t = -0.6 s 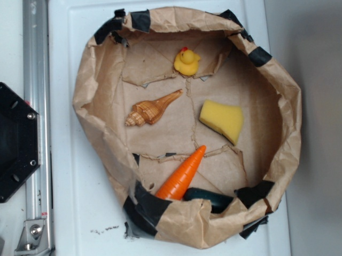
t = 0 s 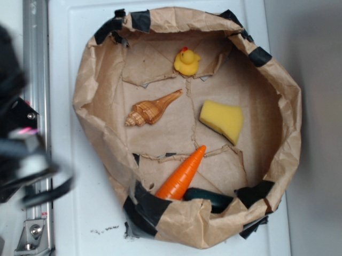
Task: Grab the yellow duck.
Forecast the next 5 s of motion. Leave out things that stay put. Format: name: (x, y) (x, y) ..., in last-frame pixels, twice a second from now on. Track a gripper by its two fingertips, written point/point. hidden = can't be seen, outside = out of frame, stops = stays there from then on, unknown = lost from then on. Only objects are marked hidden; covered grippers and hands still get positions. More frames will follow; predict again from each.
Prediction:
black robot gripper: outside outside outside (197, 108)/(174, 56) (200, 100)/(181, 47) (200, 91)/(182, 42) (197, 83)/(179, 40) (193, 80)/(177, 41) (192, 80)/(176, 42) (193, 76)/(180, 47) (204, 76)/(192, 54)

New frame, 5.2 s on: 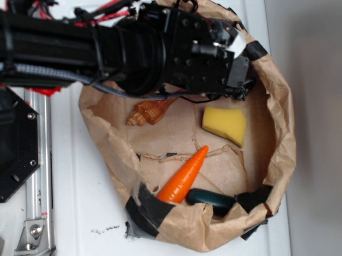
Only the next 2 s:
black robot gripper: (209, 79)/(199, 58) (209, 80)/(198, 58) (201, 79)/(190, 58) (184, 97)/(174, 74) (186, 102)/(177, 80)

